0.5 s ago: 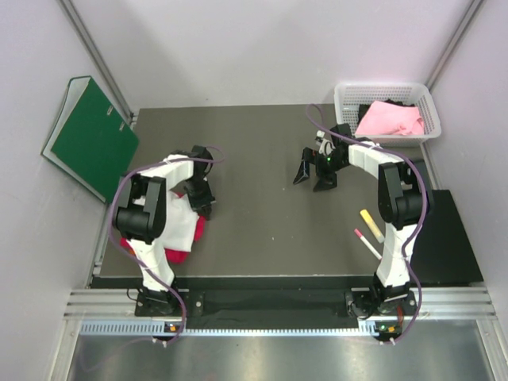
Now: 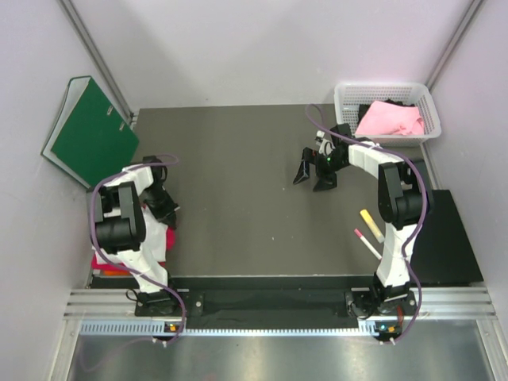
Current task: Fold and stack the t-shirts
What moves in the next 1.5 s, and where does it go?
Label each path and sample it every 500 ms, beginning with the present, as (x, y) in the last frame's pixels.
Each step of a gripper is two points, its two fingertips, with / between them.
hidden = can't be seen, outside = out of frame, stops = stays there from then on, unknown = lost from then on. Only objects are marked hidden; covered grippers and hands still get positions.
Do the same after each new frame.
robot's left gripper: (174, 228)/(174, 228) (154, 218)/(173, 209) (177, 182)/(203, 177) (197, 174)/(222, 172)
robot's right gripper: (295, 184)/(313, 190) (295, 184)/(314, 190) (305, 179)/(327, 183) (331, 165)/(359, 166)

